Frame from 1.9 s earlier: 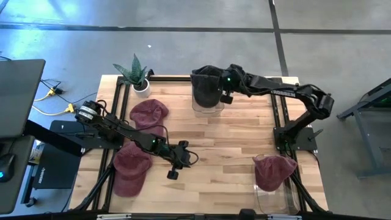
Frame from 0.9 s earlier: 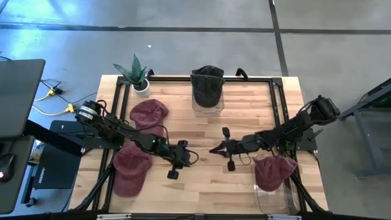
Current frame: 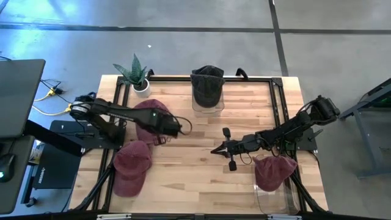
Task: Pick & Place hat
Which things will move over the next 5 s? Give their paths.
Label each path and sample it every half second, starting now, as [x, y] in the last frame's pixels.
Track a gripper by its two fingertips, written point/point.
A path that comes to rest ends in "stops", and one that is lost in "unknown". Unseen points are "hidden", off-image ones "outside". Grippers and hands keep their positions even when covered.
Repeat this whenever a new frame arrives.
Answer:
maroon baseball cap: [149, 120] [149, 120] [150, 121] [153, 122] [159, 124] [178, 133] [188, 143] [191, 145] [188, 154] [193, 161] [202, 171]
robot's left gripper: [157, 122]/[158, 126] [137, 106]/[142, 113] [142, 109]/[147, 114] [146, 113]/[147, 114] [154, 111]/[154, 111] [170, 125]/[170, 125] [182, 132]/[182, 132] [188, 131]/[188, 132] [188, 144]/[188, 145] [187, 147]/[185, 154] [196, 151]/[193, 161]
robot's right gripper: [211, 153]/[211, 153] [211, 153]/[211, 153] [211, 153]/[211, 153] [211, 153]/[211, 153] [211, 153]/[211, 152] [211, 155]/[211, 154] [205, 161]/[204, 152] [198, 140]/[200, 129] [197, 146]/[197, 139] [205, 159]/[205, 159] [209, 158]/[208, 158]

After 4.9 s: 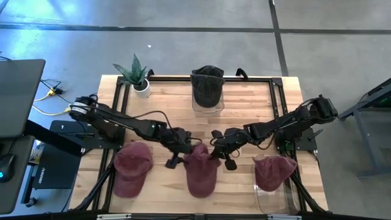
maroon baseball cap: [202, 170] [202, 173] [206, 179] [206, 180] [206, 175] [206, 157] [205, 162] [203, 167] [203, 167] [206, 167] [209, 169]
robot's left gripper: [193, 154]/[188, 163] [198, 161]/[193, 169] [191, 171]/[190, 171] [196, 160]/[193, 168] [196, 158]/[194, 168] [195, 153]/[194, 154] [189, 167]/[189, 167] [192, 163]/[192, 163] [195, 159]/[195, 159] [194, 147]/[192, 152] [207, 158]/[199, 167]
robot's right gripper: [209, 159]/[208, 158] [210, 159]/[209, 158] [216, 167]/[216, 166] [213, 162]/[213, 162] [211, 157]/[211, 157] [211, 145]/[211, 145] [216, 155]/[215, 153] [215, 164]/[212, 153] [207, 161]/[206, 155] [213, 165]/[212, 164] [213, 164]/[212, 163]

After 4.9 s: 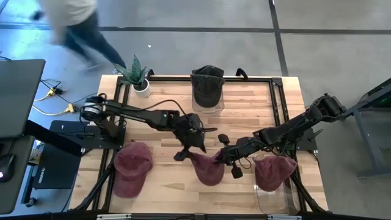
maroon baseball cap: [208, 168] [213, 175] [208, 169] [207, 168] [206, 168] [207, 168] [209, 170] [206, 173] [205, 174] [200, 178] [197, 181]
robot's left gripper: [205, 153]/[199, 162] [205, 178]/[195, 186] [203, 155]/[196, 164] [201, 143]/[196, 154] [208, 144]/[203, 155] [206, 154]/[203, 166] [205, 170]/[202, 176] [194, 173]/[194, 174] [196, 171]/[196, 171] [189, 175]/[188, 175] [190, 174]/[190, 174]
robot's right gripper: [213, 164]/[212, 163] [215, 165]/[215, 165] [211, 157]/[211, 156] [211, 157]/[211, 156] [211, 157]/[211, 157] [210, 157]/[210, 156] [211, 158]/[211, 157] [214, 166]/[213, 163] [217, 171]/[208, 162] [236, 183]/[223, 179] [214, 169]/[209, 157]

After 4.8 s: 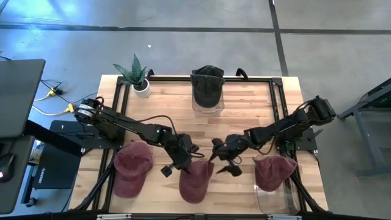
robot's left gripper: [190, 174]/[190, 174] [192, 173]/[192, 173] [191, 173]/[191, 173] [191, 177]/[191, 177] [192, 175]/[192, 175] [191, 174]/[191, 174] [191, 169]/[191, 169] [191, 175]/[191, 175] [195, 171]/[195, 171] [197, 156]/[197, 156] [194, 170]/[194, 170]
robot's right gripper: [216, 174]/[209, 162] [215, 180]/[206, 169] [223, 190]/[219, 187] [218, 180]/[216, 176] [210, 176]/[205, 161] [209, 174]/[204, 160] [207, 181]/[203, 175] [219, 193]/[218, 193] [213, 185]/[209, 180] [209, 184]/[203, 174] [215, 187]/[214, 186]

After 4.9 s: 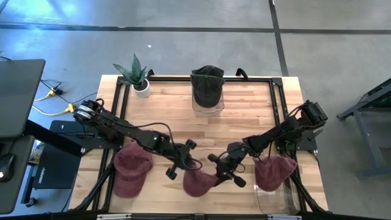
maroon baseball cap: [198, 181] [196, 183] [200, 185] [201, 186] [201, 188] [201, 188] [201, 188] [201, 184] [202, 182] [204, 182] [205, 180]
robot's left gripper: [194, 164]/[194, 164] [198, 170]/[193, 175] [201, 173]/[193, 180] [196, 179]/[192, 182] [191, 180]/[190, 181] [192, 180]/[192, 180] [191, 179]/[191, 179] [195, 177]/[194, 177] [191, 177]/[183, 180] [190, 175]/[190, 175] [196, 168]/[196, 168]
robot's right gripper: [215, 187]/[214, 187] [211, 181]/[211, 181] [211, 176]/[211, 175] [213, 178]/[213, 178] [220, 189]/[220, 189] [217, 186]/[211, 178] [226, 195]/[219, 190] [220, 184]/[219, 183] [220, 180]/[220, 180] [222, 179]/[221, 178] [219, 174]/[216, 165]

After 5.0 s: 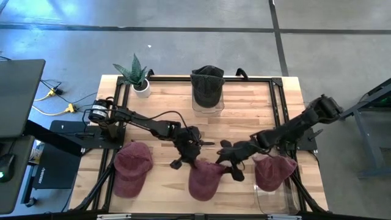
maroon baseball cap: [205, 180] [204, 181] [206, 182] [211, 181] [228, 168] [251, 172] [269, 173] [270, 180] [274, 186] stops
robot's left gripper: [196, 168]/[196, 168] [197, 169]/[197, 169] [196, 171]/[195, 172] [191, 157]/[185, 164] [192, 149]/[188, 160] [193, 148]/[188, 158] [194, 144]/[190, 155] [200, 137]/[196, 148] [201, 134]/[197, 145] stops
robot's right gripper: [219, 174]/[216, 165] [209, 179]/[203, 168] [207, 175]/[205, 171] [215, 176]/[214, 176] [235, 166]/[235, 166] [258, 176]/[258, 176] [276, 177]/[276, 177] [278, 181]/[278, 181] [278, 184]/[278, 184] [278, 182]/[278, 182] [279, 175]/[280, 173]

